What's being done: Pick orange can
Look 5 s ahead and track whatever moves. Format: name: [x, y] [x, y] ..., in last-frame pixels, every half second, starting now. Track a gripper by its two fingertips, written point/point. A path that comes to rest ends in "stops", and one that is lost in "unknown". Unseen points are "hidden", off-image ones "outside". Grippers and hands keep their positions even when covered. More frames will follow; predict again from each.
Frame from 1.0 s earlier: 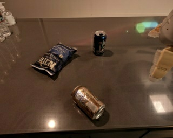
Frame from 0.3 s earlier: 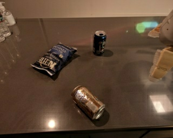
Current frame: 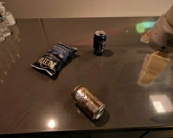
orange can: [88, 102] [88, 102] [88, 102] [88, 102] [88, 102] [88, 102] [88, 102] [88, 100] [88, 99] [90, 94] [92, 83]
robot gripper: [142, 85]/[141, 40] [117, 98]/[122, 53] [99, 108]/[107, 64] [88, 116]/[97, 74] [82, 118]/[91, 80] [81, 119]/[91, 83] [82, 117]/[91, 87] [83, 115]/[91, 91] [84, 112]/[91, 95] [88, 105]/[93, 89] [91, 94]/[95, 78]

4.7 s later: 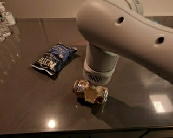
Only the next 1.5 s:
orange can: [91, 92] [93, 79] [96, 65] [98, 57]
robot gripper: [89, 103]/[93, 87] [93, 89]/[96, 74] [96, 75]/[100, 61] [98, 66]/[102, 52]

